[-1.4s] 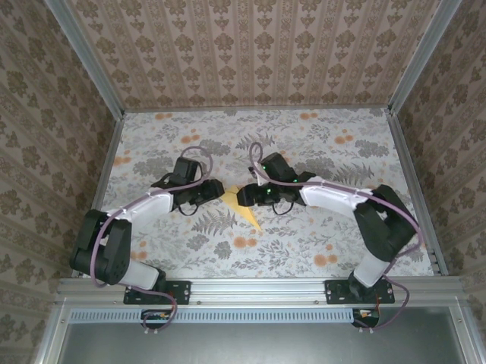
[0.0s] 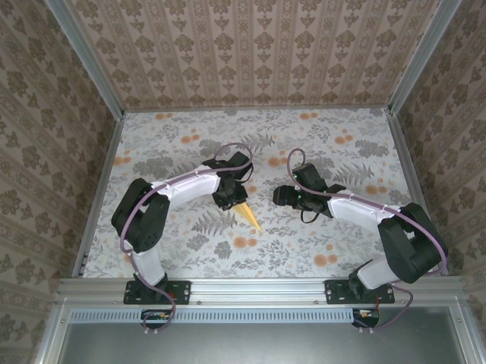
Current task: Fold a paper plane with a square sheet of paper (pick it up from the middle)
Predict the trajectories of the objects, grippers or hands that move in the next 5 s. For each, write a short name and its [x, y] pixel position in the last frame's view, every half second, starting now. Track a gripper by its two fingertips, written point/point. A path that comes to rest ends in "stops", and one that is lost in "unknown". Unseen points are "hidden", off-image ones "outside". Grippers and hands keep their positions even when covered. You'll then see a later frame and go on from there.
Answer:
yellow paper plane: [240, 206] [247, 198] [254, 190] [254, 192] [249, 200] [247, 204] [246, 204] [246, 204] [246, 205] [249, 204] [257, 193]
robot's left gripper: [230, 206]/[238, 202] [233, 204]/[233, 204] [243, 179]/[243, 179] [241, 198]/[242, 198] [238, 202]/[238, 201] [235, 207]/[235, 206] [235, 206]/[235, 206] [235, 206]/[235, 206] [235, 206]/[235, 206] [227, 201]/[233, 197] [201, 199]/[216, 189]
robot's right gripper: [277, 197]/[294, 200] [276, 198]/[293, 202] [286, 189]/[304, 194] [278, 190]/[293, 194] [251, 202]/[265, 201] [246, 212]/[262, 210] [244, 216]/[254, 214] [241, 216]/[251, 213] [244, 213]/[252, 211] [251, 210]/[252, 209] [263, 188]/[264, 188]

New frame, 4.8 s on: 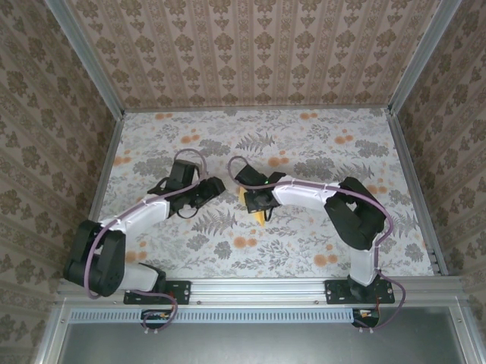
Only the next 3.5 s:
yellow paper plane: [254, 201] [262, 182] [265, 173] stops
robot's left gripper: [211, 196]/[222, 188] [197, 206]/[215, 193] [195, 207]/[215, 193] [189, 202]/[209, 189] [161, 185]/[184, 172] [124, 189]/[149, 175] [133, 185]/[159, 178] [143, 177]/[169, 174]
robot's right gripper: [257, 203]/[258, 203] [268, 177]/[270, 177] [267, 180]/[272, 179] [265, 177]/[275, 177] [271, 152]/[293, 153] [343, 161]/[371, 172] [348, 173]/[375, 183] [333, 166]/[359, 170]

